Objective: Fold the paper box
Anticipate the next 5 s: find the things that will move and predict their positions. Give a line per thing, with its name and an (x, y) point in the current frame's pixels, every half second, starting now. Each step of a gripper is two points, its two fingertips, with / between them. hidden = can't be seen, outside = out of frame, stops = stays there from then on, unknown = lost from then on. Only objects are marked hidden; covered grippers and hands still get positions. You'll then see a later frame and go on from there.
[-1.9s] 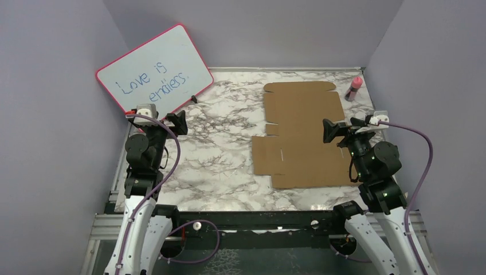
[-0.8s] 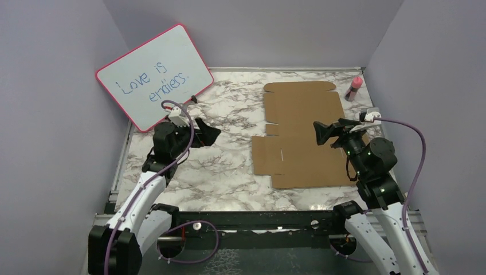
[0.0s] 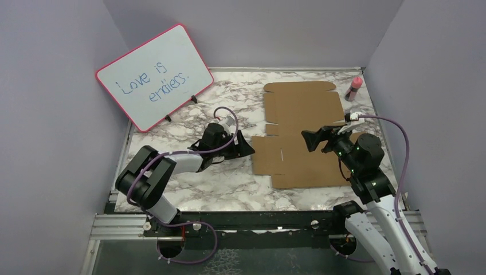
brown cardboard box blank: (306, 137) (306, 137) (293, 137) (284, 136) (280, 134) (279, 134) (279, 134) (268, 126) (260, 122) stops
robot's left gripper: (243, 153)/(254, 151) (255, 155)/(256, 155) (245, 151)/(245, 151) (225, 135)/(225, 135) (209, 133)/(221, 133) (218, 169)/(229, 163) (226, 162)/(228, 160) (212, 147)/(212, 147) (197, 138)/(208, 134) (198, 159)/(211, 151) (203, 156)/(215, 148)
robot's right gripper: (304, 130)/(324, 126) (301, 132)/(320, 128) (298, 134)/(316, 130) (293, 137)/(311, 133) (292, 138)/(309, 135) (289, 138)/(306, 136) (289, 135)/(306, 133) (288, 136)/(305, 134) (288, 139)/(306, 139) (288, 123)/(307, 125) (288, 135)/(307, 136)

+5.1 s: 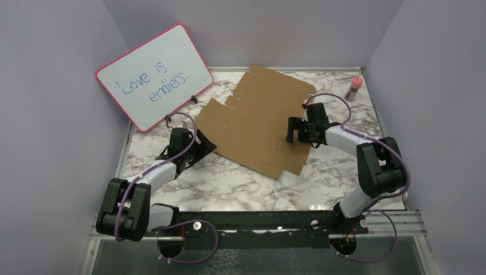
brown cardboard box blank: (259, 122) (259, 129) (258, 132) (258, 132) (259, 133) (266, 142) (271, 146) (273, 145) (273, 145) (276, 144) (282, 141)
robot's left gripper: (203, 155)/(215, 146) (199, 154)/(212, 145) (189, 157)/(204, 146) (193, 155)/(209, 145) (201, 152)/(216, 142) (206, 142)/(220, 133) (219, 116)/(233, 109) (206, 133)/(222, 125) (207, 166)/(218, 157) (217, 166)/(217, 166) (216, 132)/(218, 132)
robot's right gripper: (287, 139)/(306, 140) (280, 158)/(298, 158) (271, 151)/(290, 149) (272, 135)/(291, 133) (275, 141)/(294, 139) (274, 161)/(292, 161) (275, 167)/(293, 167) (272, 158)/(290, 154) (271, 156)/(288, 151) stops

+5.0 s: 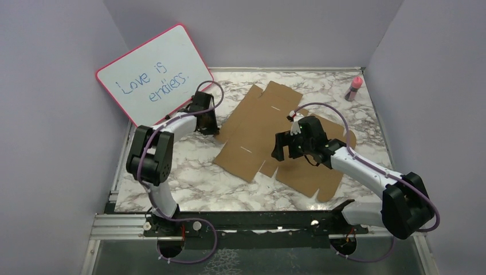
brown cardboard box blank: (283, 141) (283, 141) (283, 141) (283, 141) (278, 144) (273, 148) (271, 148) stops
robot's left gripper: (216, 132)/(218, 132) (206, 123)/(219, 120) (203, 161)/(216, 153) (218, 164)/(223, 159) (211, 143)/(211, 143) (212, 116)/(212, 116) (206, 109)/(214, 109) (195, 114)/(210, 112) (191, 113)/(206, 111) (195, 114)/(209, 111) (202, 100)/(215, 96)
robot's right gripper: (272, 154)/(290, 149) (273, 154)/(291, 149) (273, 153)/(291, 148) (273, 154)/(290, 149) (273, 154)/(290, 149) (276, 146)/(295, 142) (280, 124)/(301, 122) (303, 103)/(322, 106) (311, 112)/(324, 116) (313, 122)/(324, 126) (305, 94)/(317, 98)

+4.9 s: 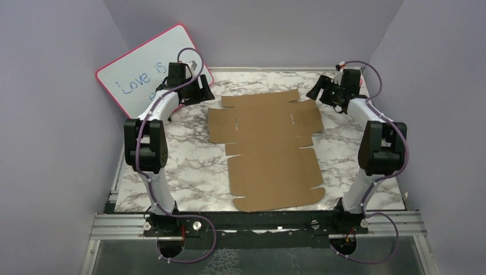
robot's left gripper: (200, 101)/(214, 98) (212, 100)/(223, 96) (223, 103)/(229, 100) (228, 102)/(229, 102) (234, 101)/(234, 101) (236, 103)/(237, 103) (218, 99)/(232, 98) (212, 133)/(226, 129) (221, 147)/(232, 141) (224, 150)/(235, 143) (226, 147)/(235, 142)
robot's right gripper: (307, 95)/(320, 100) (297, 92)/(306, 97) (296, 95)/(297, 96) (295, 99)/(295, 99) (292, 98)/(292, 98) (289, 99)/(290, 99) (283, 96)/(298, 95) (269, 122)/(283, 122) (261, 140)/(272, 141) (260, 143)/(270, 144) (259, 144)/(269, 144)

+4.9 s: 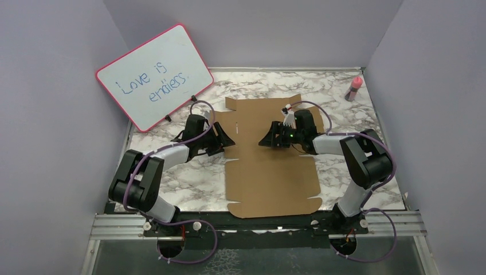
robot's left gripper: (225, 148)/(235, 143) (235, 144)/(238, 142) (243, 145)/(246, 144) (233, 140)/(241, 139) (242, 133)/(254, 133) (254, 136)/(266, 138) (254, 140)/(266, 142) (254, 139)/(266, 142) (254, 139)/(266, 141) (238, 124)/(251, 124) (205, 118)/(219, 114)
robot's right gripper: (259, 144)/(269, 144) (258, 144)/(268, 144) (258, 144)/(268, 144) (259, 144)/(270, 144) (275, 133)/(292, 133) (301, 139)/(319, 145) (300, 145)/(315, 150) (301, 145)/(304, 145) (291, 148)/(297, 148) (285, 132)/(298, 131) (266, 129)/(279, 126)

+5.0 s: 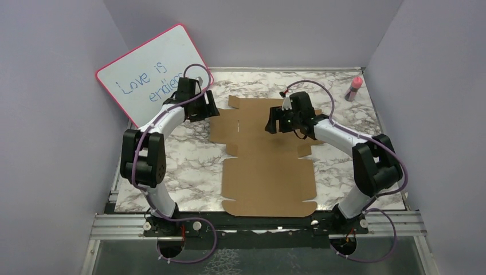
robot's left gripper: (205, 118)/(219, 114) (209, 129)/(217, 126) (216, 125)/(217, 125) (222, 123)/(222, 123) (229, 120)/(229, 120) (239, 120)/(239, 120) (247, 121)/(248, 121) (236, 120)/(241, 122) (229, 108)/(245, 113) (245, 116)/(262, 120) (246, 126)/(262, 129)
robot's right gripper: (266, 129)/(279, 126) (257, 128)/(269, 127) (255, 134)/(266, 133) (254, 133)/(265, 133) (253, 133)/(264, 133) (253, 133)/(264, 133) (253, 132)/(264, 133) (255, 134)/(267, 134) (273, 120)/(289, 119) (314, 117)/(331, 124) (317, 130)/(325, 136)

